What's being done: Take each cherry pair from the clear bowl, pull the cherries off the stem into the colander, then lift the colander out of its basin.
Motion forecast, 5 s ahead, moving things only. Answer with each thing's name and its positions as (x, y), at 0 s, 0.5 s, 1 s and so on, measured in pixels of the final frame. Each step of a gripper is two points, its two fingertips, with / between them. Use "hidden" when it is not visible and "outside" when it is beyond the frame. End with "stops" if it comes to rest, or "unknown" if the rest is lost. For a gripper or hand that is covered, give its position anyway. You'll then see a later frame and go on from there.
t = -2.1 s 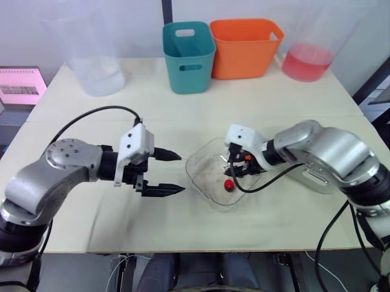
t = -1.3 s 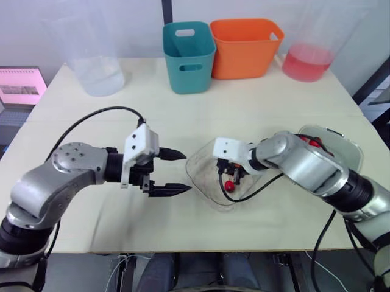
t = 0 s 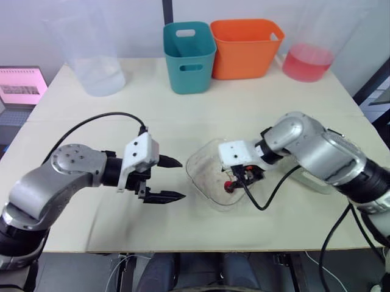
red cherry: (229, 187) (220, 181) (210, 176) (207, 177) (210, 182) (209, 178) (210, 180) (209, 150) (205, 121) (200, 108) (195, 98)
red cherry: hidden hidden hidden (225, 170) (228, 175) (226, 172) (226, 172) (229, 137) (228, 106) (226, 93) (224, 83)
green forked cherry stem: (229, 172) hidden hidden hidden (219, 169) (216, 168) (216, 169) (215, 134) (213, 101) (210, 86) (208, 74)
left gripper: (183, 166)/(186, 196) (185, 163)/(189, 193) (187, 160)/(191, 191) (186, 159)/(190, 188) (181, 157)/(185, 186) (179, 155)/(183, 185) (180, 155)/(184, 184) (175, 130)/(181, 157) (184, 100)/(190, 120) (204, 78)/(207, 88) (219, 60)/(221, 62)
right gripper: (235, 175)/(228, 187) (226, 172)/(230, 184) (217, 169)/(233, 181) (213, 159)/(227, 174) (220, 154)/(220, 171) (226, 164)/(226, 180) (223, 168)/(228, 178) (225, 133)/(226, 141) (226, 101)/(222, 111) (224, 88)/(219, 98) (222, 77)/(216, 89)

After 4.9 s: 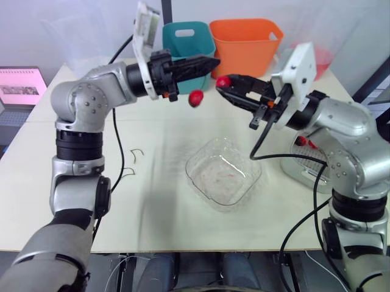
red cherry: (196, 98) (188, 94) (187, 109) (189, 110) (191, 114) (192, 114) (192, 111) (196, 118) (197, 121) (197, 118) (199, 117)
red cherry: (224, 83) (216, 84) (214, 102) (216, 103) (218, 113) (220, 125) (223, 134) (299, 136) (319, 149) hidden hidden
green forked cherry stem: (208, 74) (205, 70) (205, 86) (208, 89) (209, 94) (209, 95) (209, 93) (213, 102) (213, 105) (213, 102) (215, 101)
left gripper: (219, 60)/(221, 62) (214, 55)/(215, 58) (216, 74)/(216, 77) (218, 76)/(219, 79) (220, 81)/(221, 84) (220, 81)/(222, 84) (220, 77)/(221, 80) (223, 87)/(224, 90) (223, 91)/(224, 93) (224, 85)/(224, 88) (226, 85)/(227, 88)
right gripper: (222, 77)/(216, 88) (228, 87)/(213, 118) (220, 91)/(208, 106) (209, 97)/(201, 108) (206, 110)/(201, 118) (209, 123)/(204, 131) (213, 132)/(208, 141) (289, 133)/(280, 141) (319, 115)/(301, 127) (259, 114)/(244, 128) (207, 114)/(194, 127)

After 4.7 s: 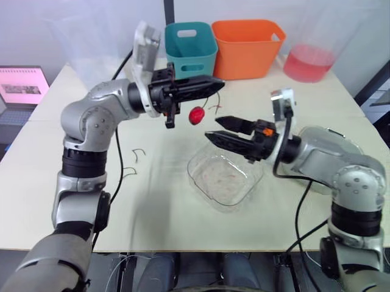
red cherry: (196, 116) (200, 119) (203, 121) (206, 128) (228, 140) (293, 149) (309, 155) hidden hidden hidden hidden
green forked cherry stem: (213, 99) (217, 102) (219, 103) (217, 104) (211, 103) (201, 115) (182, 116) (140, 141) (118, 164) hidden hidden
left gripper: (224, 82)/(225, 84) (227, 87)/(229, 90) (230, 88)/(231, 90) (228, 87)/(230, 89) (223, 86)/(224, 88) (212, 101)/(213, 103) (191, 102)/(192, 104) (144, 128)/(146, 130) (112, 140)/(122, 146) (122, 136)/(136, 150) (148, 137)/(159, 160)
right gripper: (214, 119)/(204, 133) (202, 111)/(187, 123) (191, 116)/(184, 125) (195, 125)/(190, 130) (220, 136)/(214, 142) (295, 139)/(282, 146) (299, 121)/(283, 134) (221, 132)/(211, 156) (192, 139)/(184, 166) (226, 135)/(216, 161) (271, 139)/(259, 165)

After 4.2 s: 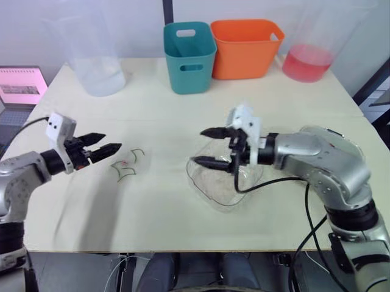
red cherry: hidden hidden hidden (307, 158) (307, 158) (307, 158) (307, 158) (311, 155) (314, 152) (316, 149) (317, 145)
red cherry: hidden hidden hidden (328, 159) (328, 159) (328, 159) (328, 159) (331, 155) (333, 152) (335, 149) (336, 146)
pale green colander: (323, 158) (323, 158) (323, 158) (323, 158) (323, 158) (323, 158) (323, 158) (328, 152) (330, 148) (332, 144) (334, 141)
red cherry: hidden hidden hidden (302, 142) (302, 142) (302, 142) (302, 142) (304, 138) (306, 135) (308, 132) (310, 128)
red cherry: hidden hidden hidden (316, 144) (316, 144) (316, 144) (316, 144) (319, 138) (321, 135) (323, 132) (325, 128)
red cherry: hidden hidden hidden (328, 150) (328, 150) (328, 150) (328, 150) (333, 145) (335, 142) (336, 139) (338, 136)
left gripper: (106, 135)/(122, 144) (132, 136)/(145, 154) (158, 137)/(168, 164) (185, 139)/(190, 173) (191, 142)/(197, 178) (198, 146)/(204, 182) (205, 149)/(211, 186) (204, 148)/(210, 184) (201, 144)/(206, 179) (197, 141)/(203, 174) (193, 137)/(199, 169)
right gripper: (199, 133)/(190, 159) (244, 137)/(233, 162) (289, 141)/(276, 166) (333, 144)/(319, 170) (328, 154)/(316, 173) (322, 163)/(314, 177) (317, 172)/(311, 181) (324, 166)/(319, 174) (328, 162)/(322, 171) (331, 159)/(324, 168) (333, 156)/(327, 166)

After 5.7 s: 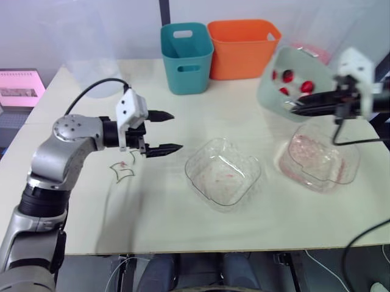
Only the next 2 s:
red cherry: (284, 92) (241, 123) (243, 133) stops
red cherry: (305, 98) (259, 123) (262, 130) stops
pale green colander: (297, 85) (249, 114) (250, 124) stops
red cherry: (274, 75) (228, 111) (229, 123) stops
red cherry: (288, 76) (240, 108) (241, 119) stops
red cherry: (307, 87) (260, 113) (260, 120) stops
left gripper: (175, 117)/(183, 146) (171, 127)/(179, 155) (169, 128)/(178, 156) (140, 128)/(154, 147) (130, 147)/(145, 164)
right gripper: (297, 100)/(291, 111) (252, 126)/(249, 134) (250, 128)/(251, 144) (317, 125)/(302, 138) (352, 148)/(330, 158)

